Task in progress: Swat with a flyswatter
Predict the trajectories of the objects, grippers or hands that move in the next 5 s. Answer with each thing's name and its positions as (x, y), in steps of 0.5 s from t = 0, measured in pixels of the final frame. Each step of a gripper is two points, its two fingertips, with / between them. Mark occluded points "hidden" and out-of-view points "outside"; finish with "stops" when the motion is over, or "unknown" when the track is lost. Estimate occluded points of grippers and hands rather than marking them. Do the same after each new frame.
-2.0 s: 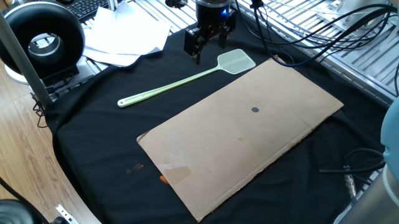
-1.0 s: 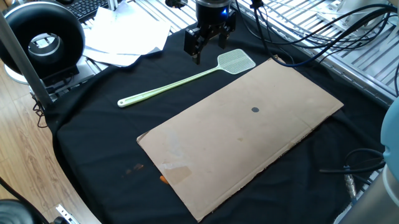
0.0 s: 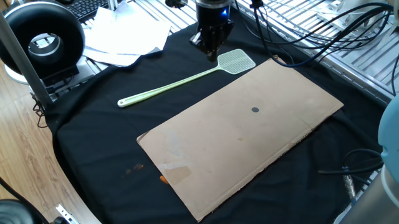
gripper: (212, 61)/(212, 61) (200, 63)/(201, 63) (185, 70)/(186, 70) (176, 75)/(177, 75) (175, 79)/(176, 79) (176, 81)/(177, 81) (176, 84)/(183, 80) (170, 85)/(180, 78) (172, 95)/(177, 84) (173, 100)/(174, 88) (174, 94)/(173, 82)

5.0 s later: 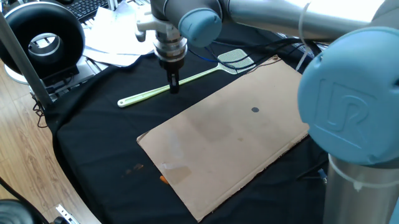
light green flyswatter: (190, 79) (190, 79) (190, 79) (190, 79) (190, 79) (190, 79) (190, 78) (190, 77) (186, 71) (180, 63) (189, 63)
gripper: (174, 94)/(173, 82) (177, 89)/(176, 78) (175, 88)/(174, 74) (168, 89)/(166, 77) (167, 92)/(164, 79) (168, 94)/(165, 84) (166, 91)/(165, 89) (167, 84)/(167, 84) (161, 75)/(161, 75) (154, 68)/(154, 68) (159, 65)/(159, 65)

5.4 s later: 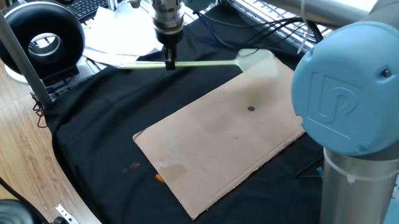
light green flyswatter: (197, 63) (216, 74) (216, 82) (215, 83) (213, 80) (203, 78) (189, 79) (175, 77) (177, 78) (185, 76) (204, 75)
gripper: (172, 67)/(172, 67) (181, 70)/(182, 70) (179, 72)/(179, 72) (179, 71)/(179, 71) (177, 69)/(177, 69) (169, 68)/(170, 67) (160, 67)/(160, 67) (145, 63)/(145, 63) (149, 65)/(149, 65) (156, 63)/(156, 63) (171, 65)/(171, 65)

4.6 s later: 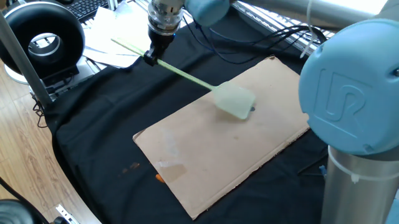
light green flyswatter: (187, 76) (203, 76) (201, 81) (198, 85) (196, 85) (201, 86) (210, 90) (213, 96) (211, 104) (210, 110) (207, 116)
gripper: (156, 63)/(157, 63) (171, 65)/(171, 65) (179, 71)/(179, 71) (171, 73)/(171, 73) (165, 72)/(165, 72) (169, 74)/(169, 74) (177, 73)/(177, 72) (178, 77)/(178, 77) (179, 81)/(180, 81) (179, 86)/(180, 86) (171, 92)/(182, 87)

